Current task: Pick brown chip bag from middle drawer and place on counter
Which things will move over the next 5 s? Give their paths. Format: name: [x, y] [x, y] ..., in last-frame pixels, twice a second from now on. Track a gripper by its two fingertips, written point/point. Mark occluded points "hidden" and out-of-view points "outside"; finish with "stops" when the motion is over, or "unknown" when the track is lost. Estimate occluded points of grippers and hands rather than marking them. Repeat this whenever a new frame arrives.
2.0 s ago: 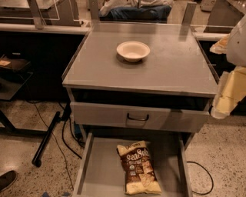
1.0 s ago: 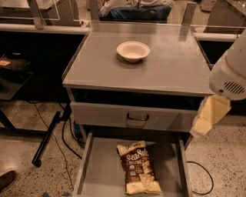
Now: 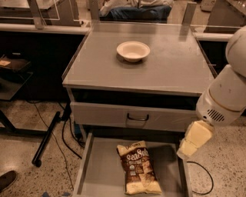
robot gripper: [181, 157]/[208, 123] [167, 173]/[195, 142] [154, 189]/[183, 161] [149, 194]/[178, 169] [145, 194]/[174, 176] [142, 191]/[170, 181] [138, 182]/[162, 186] [137, 182]/[161, 185] [133, 178]/[158, 182] [129, 174]/[155, 179] [125, 174]/[153, 180]

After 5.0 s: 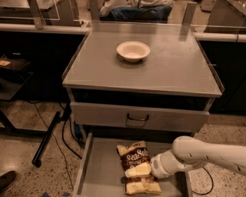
brown chip bag: [138, 169] [138, 169] [138, 169] [138, 169] [138, 169] [138, 168] [136, 166] [135, 165] [140, 166] [145, 167] [156, 169]
robot gripper: [125, 174]/[153, 180] [126, 171]/[153, 179] [128, 169]/[155, 179] [126, 170]/[153, 179] [125, 171]/[151, 180] [127, 172]/[148, 179] [133, 173]/[141, 177] [134, 173]/[139, 175] [138, 173]/[143, 176] [143, 173]/[147, 176] [152, 175]/[156, 178]

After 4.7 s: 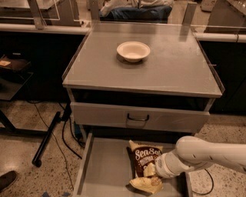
brown chip bag: [147, 168] [160, 169] [173, 170] [173, 168] [184, 160] [199, 150] [203, 143] [208, 135] [214, 116] [216, 97] [206, 84]
robot gripper: [144, 173]/[149, 176] [156, 176]/[160, 179] [168, 180]/[172, 182] [168, 177]/[172, 180] [177, 168]/[181, 172] [190, 159]/[194, 163] [194, 153]/[198, 157] [198, 145]/[202, 149] [203, 125]/[206, 129] [203, 105]/[207, 109] [194, 91]/[198, 95]

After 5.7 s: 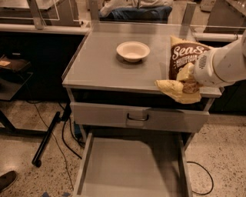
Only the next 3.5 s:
brown chip bag: [187, 72] [187, 57] [186, 52] [182, 53] [176, 63] [176, 63] [176, 63] [178, 64]
robot gripper: [178, 77]/[182, 80] [180, 62]/[185, 65] [180, 55]/[184, 59] [176, 57]/[181, 60] [170, 66]/[175, 69] [170, 66]/[175, 70] [168, 67]/[176, 70] [157, 61]/[183, 74]

